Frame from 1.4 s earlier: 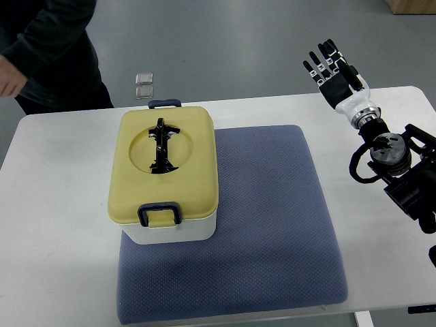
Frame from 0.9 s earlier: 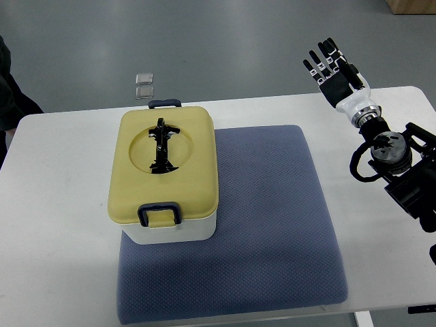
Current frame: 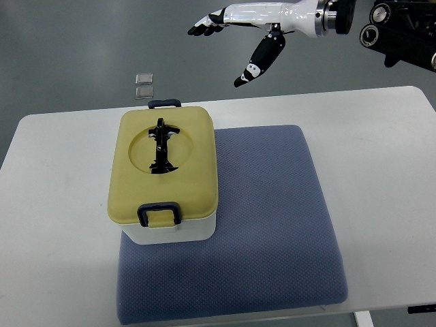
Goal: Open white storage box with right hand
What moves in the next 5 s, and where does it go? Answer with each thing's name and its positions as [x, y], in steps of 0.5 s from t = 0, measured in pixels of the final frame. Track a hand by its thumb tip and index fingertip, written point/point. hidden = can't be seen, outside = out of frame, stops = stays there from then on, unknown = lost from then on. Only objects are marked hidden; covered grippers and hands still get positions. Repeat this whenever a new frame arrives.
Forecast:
yellow lid with black handle: [164, 164] [164, 164] [164, 164] [166, 165] [166, 165] [164, 164] [164, 164] [156, 158] [142, 128] [213, 128] [304, 137]
white and black robot hand: [236, 84]/[190, 33] [216, 115]/[155, 91] [215, 131]/[157, 110] [199, 131]/[161, 117] [182, 131]/[160, 122] [175, 136]/[144, 127] [173, 149]/[131, 137] [165, 133]/[137, 131] [156, 90]/[130, 85] [228, 96]/[205, 88] [321, 116]/[301, 106]

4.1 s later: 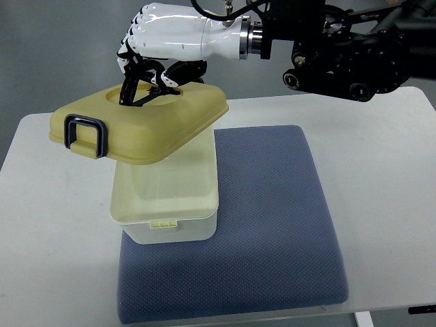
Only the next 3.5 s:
yellow lid with black handle: [140, 121] [231, 130] [321, 139] [293, 162] [280, 171] stops
white and black robot hand: [154, 81]/[127, 74] [246, 100]/[224, 92] [338, 119]/[320, 109] [311, 144]/[294, 136] [295, 159]/[276, 150] [315, 125]/[292, 72] [385, 63]/[346, 14] [375, 83]/[340, 33]

